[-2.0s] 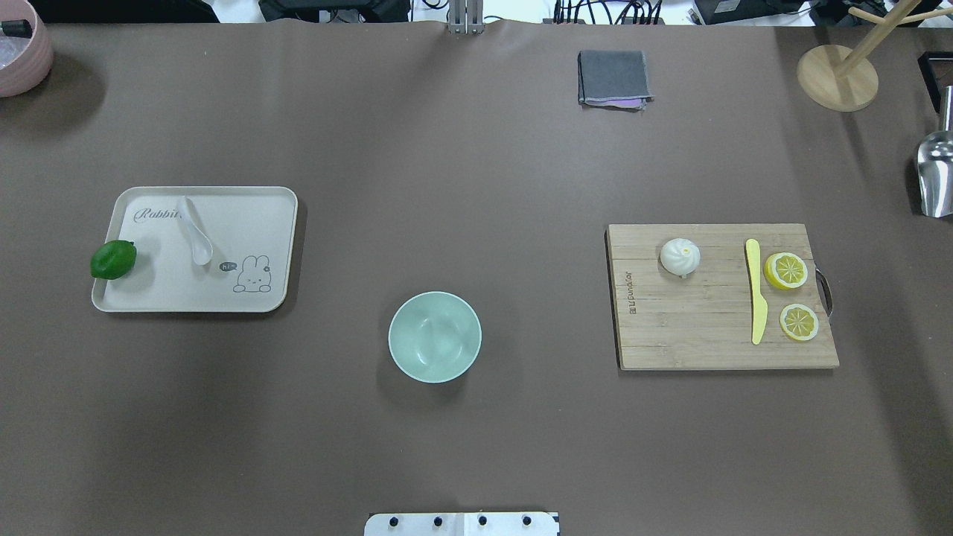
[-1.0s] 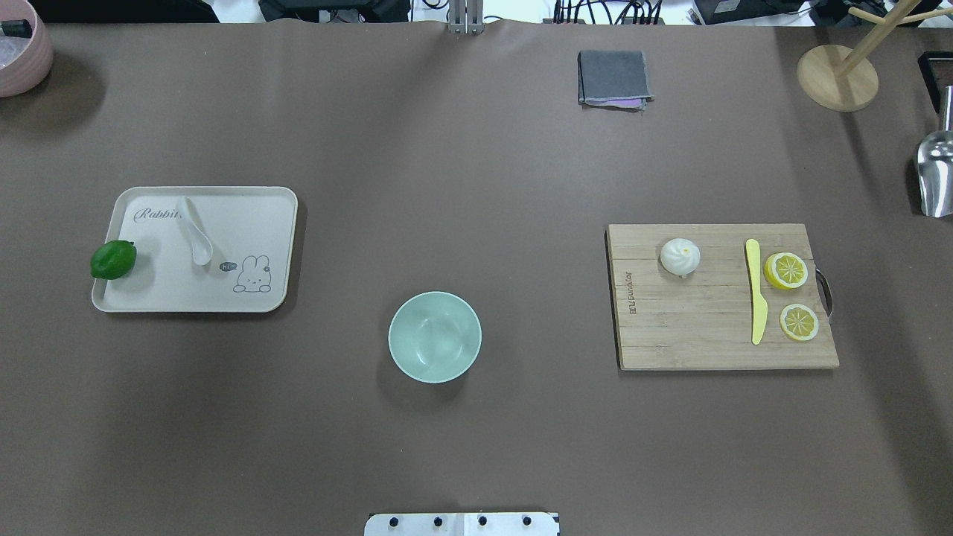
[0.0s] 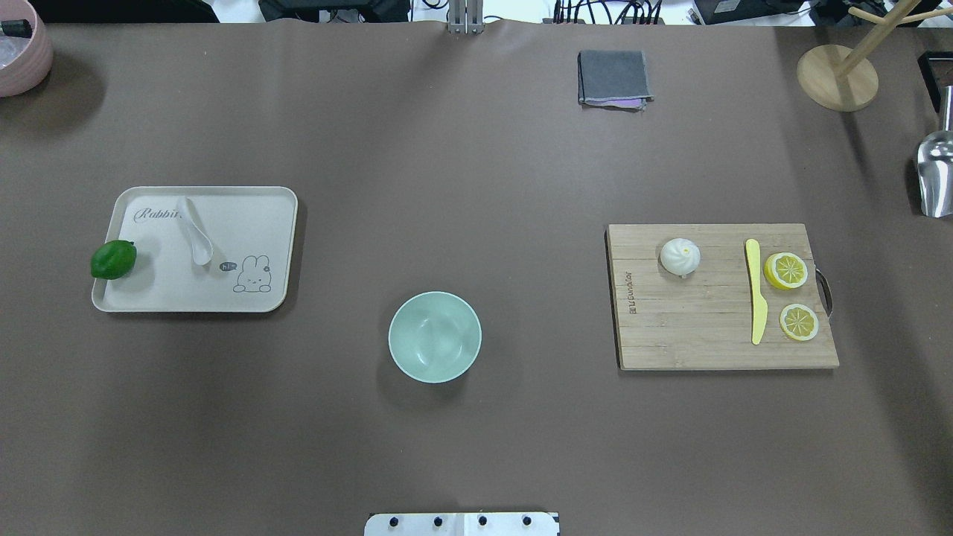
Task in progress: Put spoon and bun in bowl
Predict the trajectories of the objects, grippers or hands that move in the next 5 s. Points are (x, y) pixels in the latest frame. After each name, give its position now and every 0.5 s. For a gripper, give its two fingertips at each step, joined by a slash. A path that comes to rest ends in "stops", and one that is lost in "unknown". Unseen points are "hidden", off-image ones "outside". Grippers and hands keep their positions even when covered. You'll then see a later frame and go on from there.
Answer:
white ceramic spoon: (195, 234) (195, 234) (195, 234) (195, 234) (195, 234) (201, 234) (208, 234) (234, 233) (316, 266) (399, 315) (424, 335)
robot's left gripper: outside outside/(18, 156) (62, 184)/(118, 178) (128, 197)/(178, 186) (163, 212)/(206, 199) (175, 218)/(210, 206) (196, 213)/(200, 212) (222, 205)/(225, 204) (318, 232)/(321, 229) (399, 286)/(402, 284) (414, 304)/(418, 301)
robot's right gripper: outside outside (846, 204)/(912, 212) (790, 206)/(855, 217) stops

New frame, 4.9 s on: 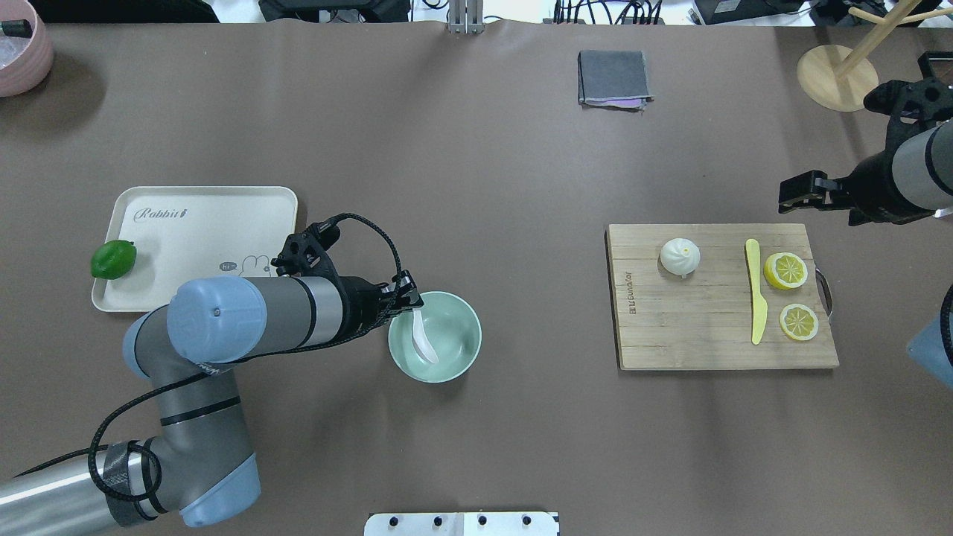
white steamed bun: (681, 256) (681, 256) (681, 256) (681, 256) (681, 256) (681, 256) (681, 256) (681, 256) (666, 254) (654, 252) hidden
robot's left gripper: (414, 302)/(417, 300) (405, 319)/(430, 304) (336, 288)/(387, 270) (169, 226)/(224, 227) (67, 210)/(122, 219) stops
robot's right gripper: (784, 207)/(849, 217) (784, 207)/(849, 218) (772, 212)/(837, 221) (722, 232)/(785, 235) (687, 251)/(742, 252) (670, 246)/(710, 246) (666, 247)/(701, 247) (667, 254)/(698, 253) (675, 255)/(682, 255) (627, 242)/(634, 243) (530, 279)/(536, 281)

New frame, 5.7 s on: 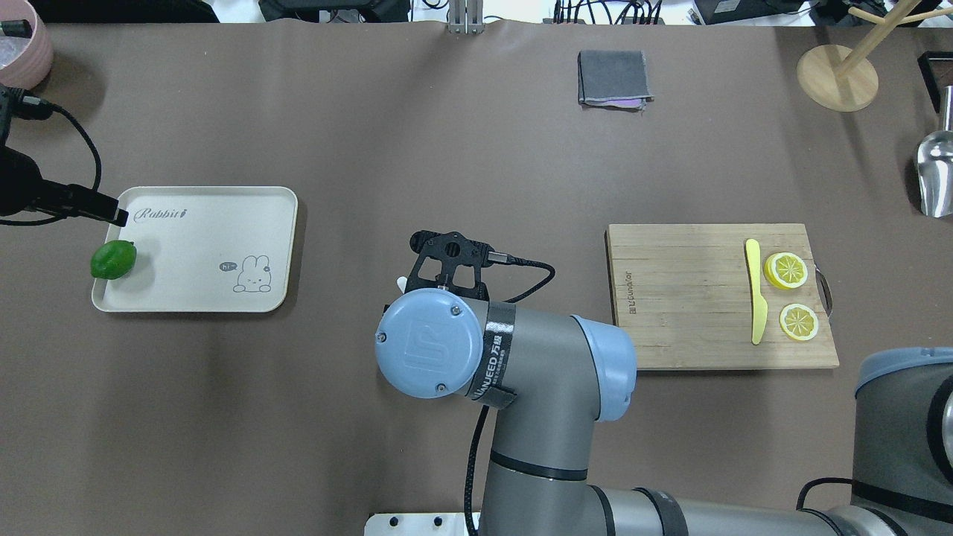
robot's left gripper: (68, 211)/(123, 219) (69, 212)/(124, 220) (52, 209)/(109, 218) outside/(46, 237) outside outside outside outside stops
robot's right gripper: (436, 321)/(446, 323) (402, 307)/(456, 319) (476, 227)/(541, 239) (606, 165)/(672, 168) (825, 152)/(890, 137) outside outside outside outside stops

